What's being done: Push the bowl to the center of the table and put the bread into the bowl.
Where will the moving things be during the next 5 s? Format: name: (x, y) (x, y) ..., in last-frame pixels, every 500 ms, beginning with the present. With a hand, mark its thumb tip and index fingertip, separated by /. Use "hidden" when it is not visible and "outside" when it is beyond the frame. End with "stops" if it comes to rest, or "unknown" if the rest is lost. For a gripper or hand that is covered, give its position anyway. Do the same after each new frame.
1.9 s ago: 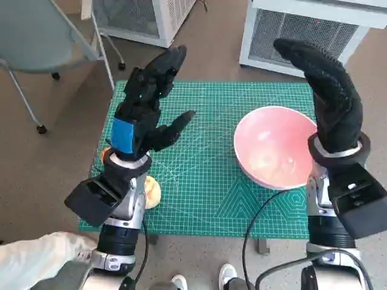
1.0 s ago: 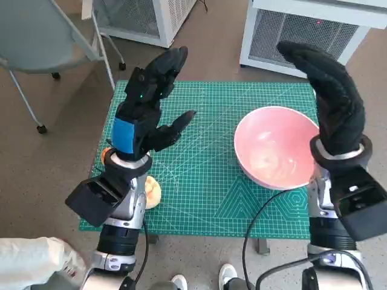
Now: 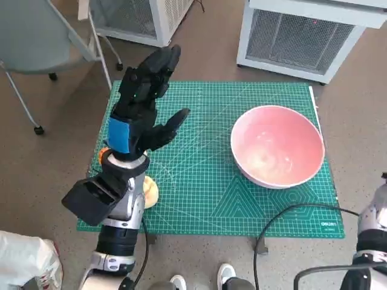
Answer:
pink bowl: (279, 147) (279, 147) (279, 147) (265, 141) (242, 135) (225, 135) (220, 136) stops
hand on the left: (189, 110)/(178, 46) (187, 111)/(176, 48) (179, 112)/(167, 50) (169, 115)/(156, 56) (159, 120)/(143, 62) (150, 122)/(131, 66) (138, 124)/(117, 71) (130, 131)/(114, 81) (125, 142)/(120, 94) (121, 154)/(125, 107) (122, 160)/(131, 117)
hand on the right: outside (385, 137)/(369, 118) (367, 129)/(348, 120) (339, 114)/(317, 112) (314, 97)/(292, 97) (295, 90)/(273, 92) (302, 69)/(276, 68) (307, 62)/(276, 53) (303, 71)/(267, 50) (298, 79)/(258, 47) (296, 81)/(254, 47)

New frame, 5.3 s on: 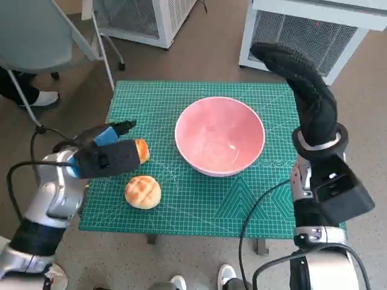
oblong bread roll: (125, 155) (125, 155) (128, 156) (151, 126) (177, 91) (195, 82) (204, 102) (212, 122) (217, 135) (219, 143) (219, 137)
hand on the left: (124, 164)/(135, 123) (129, 167)/(140, 134) (132, 168)/(143, 139) (152, 141)/(167, 107) (176, 110)/(193, 69) (190, 101)/(212, 55) (194, 116)/(222, 68) (199, 131)/(232, 81) (171, 158)/(205, 107) (129, 190)/(162, 139) (128, 208)/(160, 162)
hand on the right: (294, 82)/(252, 48) (295, 84)/(253, 50) (296, 85)/(254, 52) (300, 86)/(260, 52) (305, 87)/(266, 52) (308, 88)/(271, 54) (310, 91)/(272, 57) (311, 94)/(274, 59) (311, 96)/(274, 61) (310, 97)/(273, 62) (309, 97)/(272, 63)

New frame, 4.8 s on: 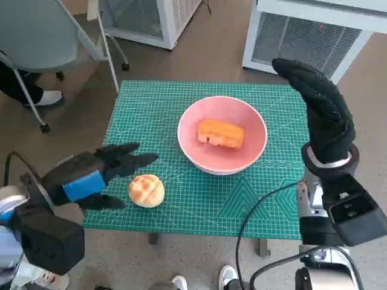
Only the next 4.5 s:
oblong bread roll: (221, 134) (218, 141) stops
round bread bun: (143, 192) (143, 192) (143, 192) (142, 190) (134, 160) (149, 108) (183, 110) (214, 126) (220, 141) (224, 153)
hand on the left: (125, 205)/(158, 156) (132, 212)/(163, 167) (137, 212)/(170, 173) (139, 206)/(169, 182) (137, 176)/(155, 156) (153, 128)/(168, 107) (186, 129)/(203, 110) (214, 136)/(233, 115) (216, 123)/(224, 75) (217, 112)/(217, 43)
hand on the right: (310, 97)/(273, 62) (308, 98)/(271, 64) (307, 98)/(270, 65) (308, 98)/(270, 65) (310, 98)/(272, 64) (310, 98)/(273, 64) (310, 98)/(272, 64) (311, 97)/(273, 63) (316, 95)/(278, 60) (320, 94)/(282, 57)

